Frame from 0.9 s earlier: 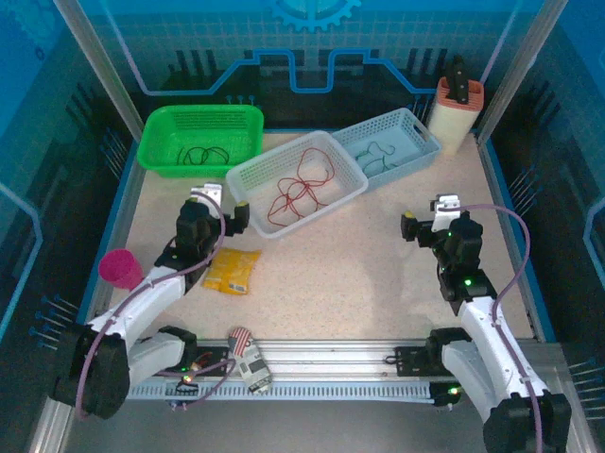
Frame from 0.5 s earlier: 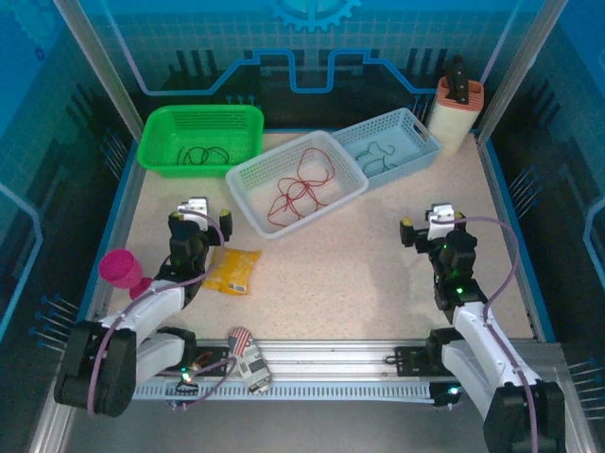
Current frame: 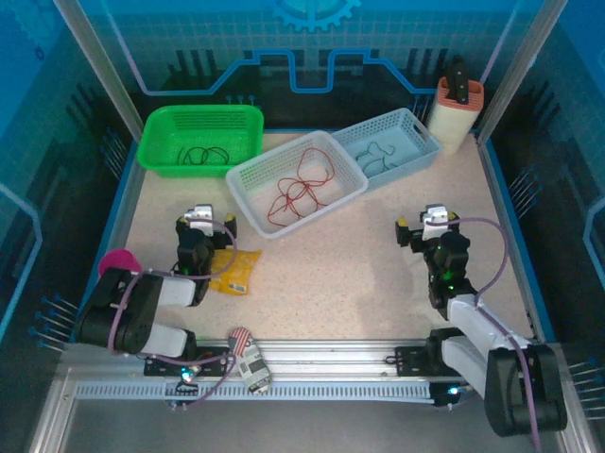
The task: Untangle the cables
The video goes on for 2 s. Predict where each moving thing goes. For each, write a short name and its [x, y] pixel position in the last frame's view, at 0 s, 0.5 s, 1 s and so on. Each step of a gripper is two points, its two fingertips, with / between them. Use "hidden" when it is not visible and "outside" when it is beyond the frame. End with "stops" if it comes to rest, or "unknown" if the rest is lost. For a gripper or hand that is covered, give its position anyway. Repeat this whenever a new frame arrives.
robot's right gripper: [404, 218]/[440, 213] [397, 219]/[430, 214] [389, 222]/[421, 216] [389, 208]/[421, 203] [388, 211]/[419, 205]

